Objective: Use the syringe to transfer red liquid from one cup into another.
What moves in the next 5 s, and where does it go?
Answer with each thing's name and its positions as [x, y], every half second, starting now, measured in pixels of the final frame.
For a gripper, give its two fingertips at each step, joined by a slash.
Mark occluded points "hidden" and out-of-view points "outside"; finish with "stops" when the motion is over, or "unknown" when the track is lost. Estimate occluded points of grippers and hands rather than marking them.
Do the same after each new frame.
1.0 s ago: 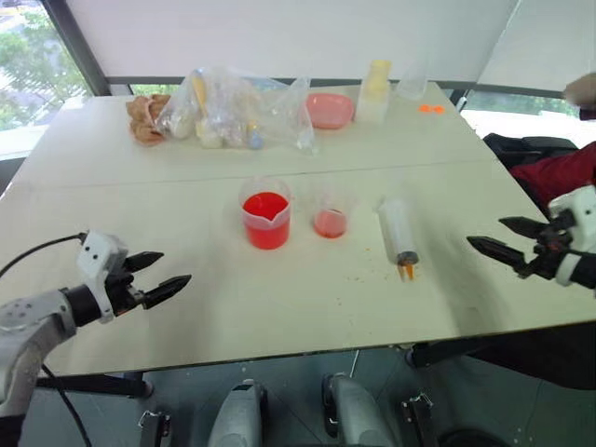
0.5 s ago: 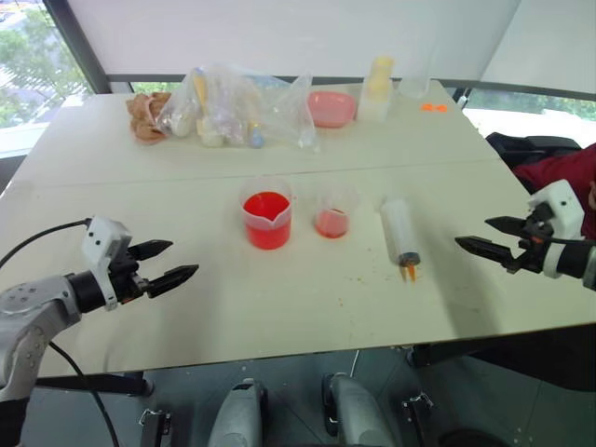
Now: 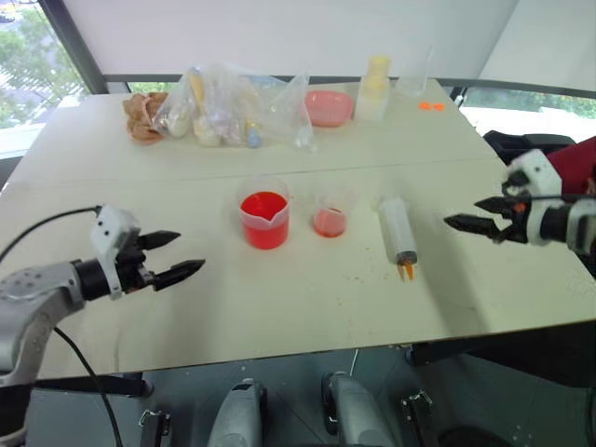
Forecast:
clear syringe with orange tip: [399, 230] [402, 229] [399, 229] [387, 197] [311, 80] [257, 145] [247, 154] [250, 156] stops
left gripper: [206, 260]/[182, 234] [207, 244]/[185, 210] [218, 256]/[193, 225] [215, 247]/[189, 219] [199, 203]/[171, 178] [191, 133]/[157, 101] [230, 98]/[196, 64] [244, 106]/[210, 68] [252, 101]/[234, 71] [251, 103]/[250, 95] [247, 94]/[246, 86]
right gripper: [443, 219]/[474, 203] [396, 210]/[406, 200] [384, 223]/[388, 214] [367, 187]/[378, 179] [291, 60]/[321, 52] [236, 136]/[268, 123] [225, 144]/[257, 131] [230, 149]/[261, 137] [238, 147]/[268, 136] [238, 152]/[267, 142] [237, 156]/[265, 147]

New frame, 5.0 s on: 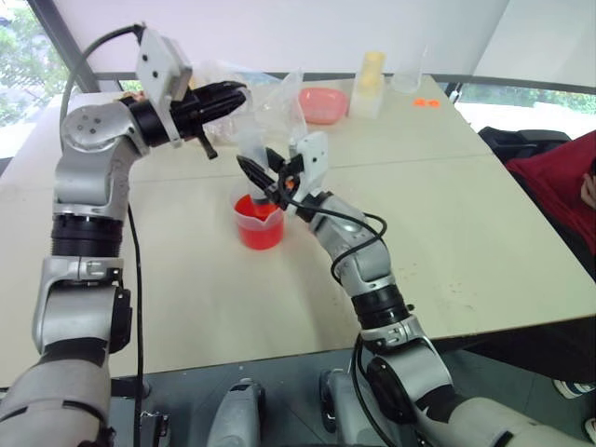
clear syringe with orange tip: [254, 155] [246, 151] [256, 105] [350, 88] [348, 118] [344, 137] [344, 143] [341, 147] [336, 150] [330, 154] [338, 135]
left gripper: [247, 94]/[246, 86] [233, 124]/[211, 95] [212, 176]/[190, 156] [237, 147]/[217, 125] [306, 90]/[283, 62] [340, 79]/[318, 48] [348, 82]/[333, 60] [348, 87]/[344, 81] [342, 92]/[340, 85] [336, 96]/[336, 89] [340, 100]/[327, 79]
right gripper: [237, 156]/[265, 147] [225, 143]/[257, 136] [237, 100]/[272, 95] [334, 70]/[371, 73] [332, 107]/[365, 108] [328, 130]/[359, 128] [328, 139]/[358, 135] [326, 142]/[355, 138] [320, 141]/[350, 137] [314, 141]/[344, 135] [321, 120]/[353, 116]

